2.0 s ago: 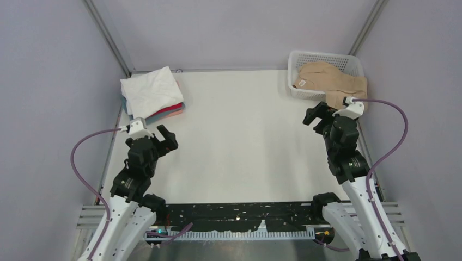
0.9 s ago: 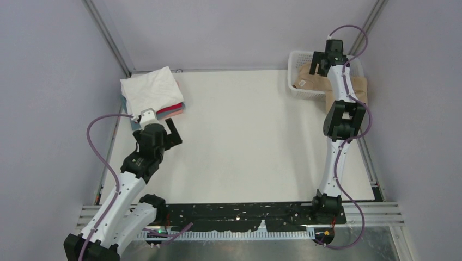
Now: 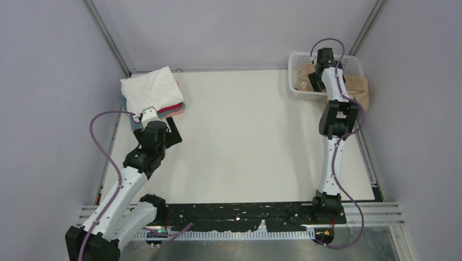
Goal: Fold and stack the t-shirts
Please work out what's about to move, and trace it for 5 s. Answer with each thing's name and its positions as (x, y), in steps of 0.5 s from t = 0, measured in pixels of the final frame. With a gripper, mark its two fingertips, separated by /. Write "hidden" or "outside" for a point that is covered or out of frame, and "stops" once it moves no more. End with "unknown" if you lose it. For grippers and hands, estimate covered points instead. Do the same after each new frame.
tan t-shirt: (334, 84) (336, 85) (336, 70) (260, 73) (239, 131) (247, 151) (248, 155) (248, 155) (248, 155) (247, 151) (242, 143)
robot's left gripper: (153, 140)/(175, 132) (152, 139)/(174, 131) (152, 138)/(173, 129) (150, 140)/(170, 130) (153, 151)/(173, 141) (179, 167)/(197, 160) (201, 182)/(215, 180) (207, 179)/(207, 179) (203, 179)/(203, 179) (195, 173)/(196, 173) (164, 139)/(165, 139)
robot's right gripper: (323, 94)/(340, 86) (337, 85)/(338, 85) (344, 30)/(346, 31) (279, 2)/(280, 1) (262, 90)/(266, 89) (277, 116)/(299, 118) (246, 158)/(264, 151) (240, 162)/(256, 155) (232, 164)/(245, 158) (248, 151)/(248, 151) (291, 110)/(292, 110)

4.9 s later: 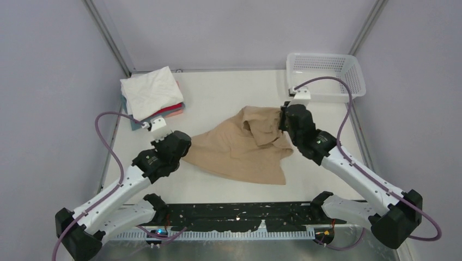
tan t-shirt: (244, 146) (227, 112) (220, 137) (229, 144) (234, 144) (235, 143) (235, 143) (235, 143) (236, 141) stops
robot's left gripper: (172, 144)/(172, 144) (132, 107)/(133, 107) (79, 109)/(79, 109) (144, 84)/(145, 83) (164, 99)/(185, 93) (186, 163)/(208, 165) (191, 194)/(207, 196) (202, 194)/(203, 194) (201, 182)/(202, 182) stops
robot's right gripper: (281, 114)/(282, 114) (310, 81)/(311, 81) (343, 90)/(344, 90) (312, 99)/(314, 99) (304, 107)/(325, 114) (304, 121)/(323, 132) (301, 123)/(320, 133) (302, 126)/(321, 136) (298, 158)/(319, 167) (296, 164)/(312, 170) (296, 158)/(306, 162)

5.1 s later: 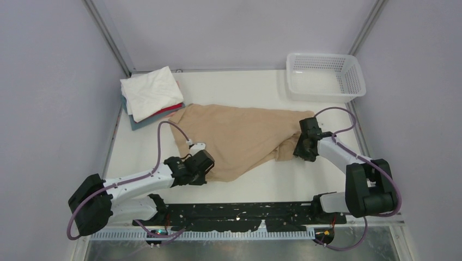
tan t-shirt: (236, 138) (236, 137) (249, 133) (261, 130) (247, 156) (249, 168) (245, 156) stops
robot's left gripper: (201, 179)/(201, 179) (197, 170)/(198, 170) (180, 130)/(181, 130) (125, 95)/(126, 95) (76, 117)/(77, 118) (126, 100)/(127, 99) (169, 113)/(170, 113) (176, 107)/(176, 107) stops
robot's right gripper: (297, 156)/(305, 159) (301, 152)/(302, 152) (310, 104)/(311, 105) (356, 53)/(358, 53) (412, 78)/(414, 77) (341, 62)/(343, 61) (288, 85)/(289, 85) (281, 87)/(282, 87) (281, 85)/(281, 85) (274, 94)/(274, 94) (281, 90)/(282, 90)

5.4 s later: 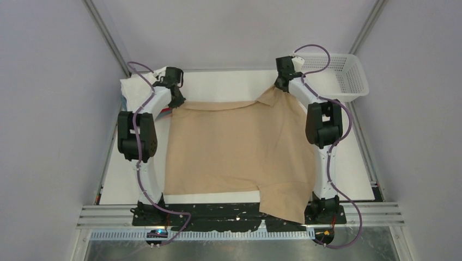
robot's left gripper: (175, 106)/(178, 105) (177, 107)/(194, 97) (193, 133)/(212, 127) (190, 147)/(208, 141) (187, 148)/(206, 142) (188, 145)/(206, 138) (190, 152)/(208, 145) (196, 158)/(214, 152) (194, 130)/(212, 123) (196, 125)/(212, 115) (200, 113)/(215, 103)
robot's right gripper: (281, 85)/(283, 86) (261, 80)/(276, 88) (251, 100)/(267, 107) (251, 88)/(264, 97) (246, 59)/(260, 68) (253, 107)/(271, 110) (269, 135)/(288, 140) (282, 144)/(300, 152) stops

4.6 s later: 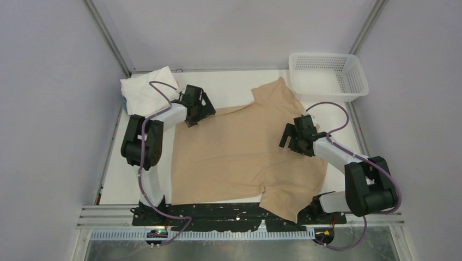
robot's left gripper: (197, 123)/(213, 113) (200, 110)/(215, 99) (200, 79)/(213, 67) (193, 98)/(211, 89) (175, 166)/(197, 160) (172, 198)/(190, 189) (171, 202)/(186, 194) (173, 199)/(184, 194) (182, 195)/(185, 193) (180, 192)/(180, 192) (179, 192)/(180, 191)
robot's right gripper: (282, 145)/(301, 151) (282, 145)/(301, 151) (282, 145)/(301, 151) (285, 140)/(305, 146) (273, 148)/(294, 147) (273, 152)/(293, 151) (272, 154)/(292, 152) (272, 153)/(292, 151) (273, 154)/(293, 152) (258, 169)/(277, 159) (275, 208)/(288, 199)

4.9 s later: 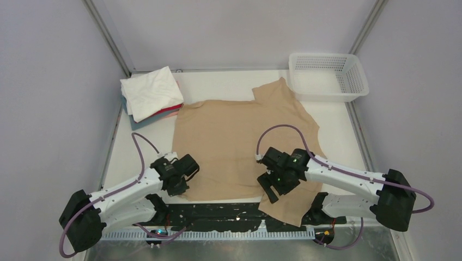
tan t-shirt: (250, 151) (250, 151) (250, 151) (250, 150) (250, 144) (250, 137) (249, 134) (248, 132) stops
robot's left gripper: (179, 192)/(180, 192) (180, 191)/(180, 191) (180, 191)/(180, 191) (180, 191)/(180, 190) (180, 184)/(181, 184) (181, 169)/(182, 169) (180, 162)/(181, 161) (177, 159)/(178, 158) (165, 151)/(182, 139) (184, 146)/(202, 136) (191, 158)/(208, 149)
robot's right gripper: (272, 202)/(286, 192) (280, 222)/(290, 213) (282, 220)/(286, 217) (282, 217)/(283, 216) (288, 173)/(289, 173) (287, 149)/(288, 149) (286, 136)/(286, 135) (281, 126)/(282, 126) (274, 117)/(281, 113) (275, 126)/(297, 125) (274, 144)/(293, 147)

